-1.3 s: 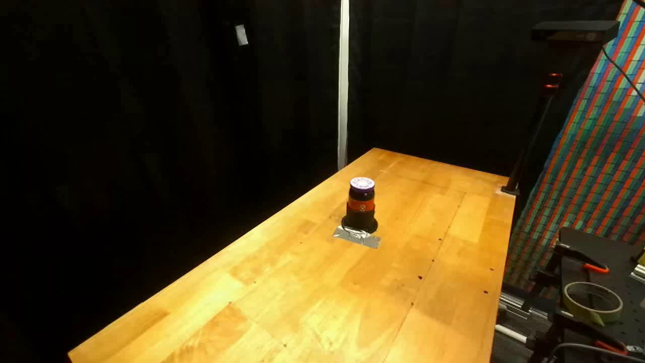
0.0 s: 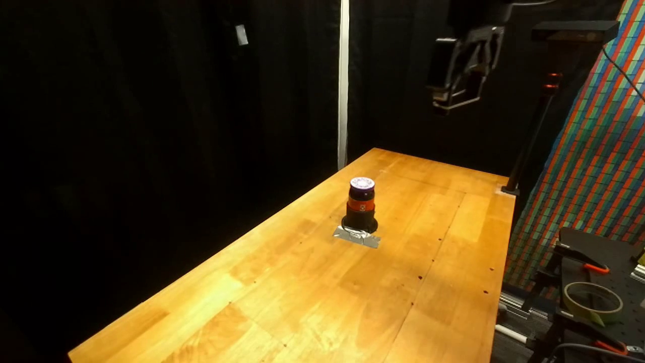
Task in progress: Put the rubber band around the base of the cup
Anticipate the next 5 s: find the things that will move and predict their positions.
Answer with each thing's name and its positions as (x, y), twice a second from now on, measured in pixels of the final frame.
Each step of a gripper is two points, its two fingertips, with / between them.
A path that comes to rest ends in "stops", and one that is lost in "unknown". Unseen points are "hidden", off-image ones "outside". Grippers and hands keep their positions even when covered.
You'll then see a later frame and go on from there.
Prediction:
rubber band: (457, 101) (406, 134) (372, 157) (367, 166) (363, 171) (356, 178) (353, 180) stops
gripper: (472, 97)/(444, 111) (396, 137)/(370, 149) (384, 156)/(361, 168) (378, 164)/(355, 175) (375, 169)/(352, 180) (366, 177)/(343, 186) (365, 179)/(341, 188) (373, 184)/(349, 194) (371, 184)/(347, 193) stops

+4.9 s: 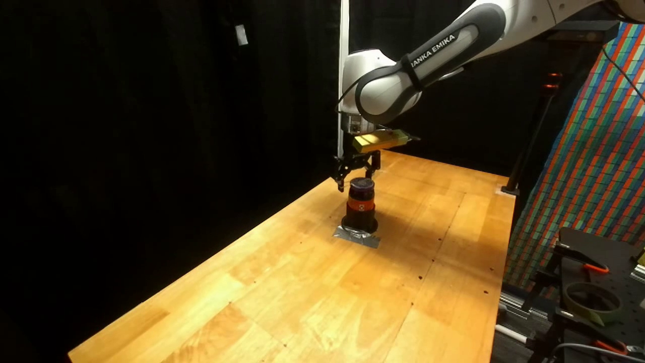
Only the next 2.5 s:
rubber band: (355, 183) (357, 186) (370, 192) (375, 200) (370, 194) (369, 194)
gripper: (367, 183)/(342, 190) (369, 188)/(344, 195) (384, 189)/(359, 198) (388, 199)/(365, 207) (383, 196)/(375, 198) (382, 203)/(381, 203)

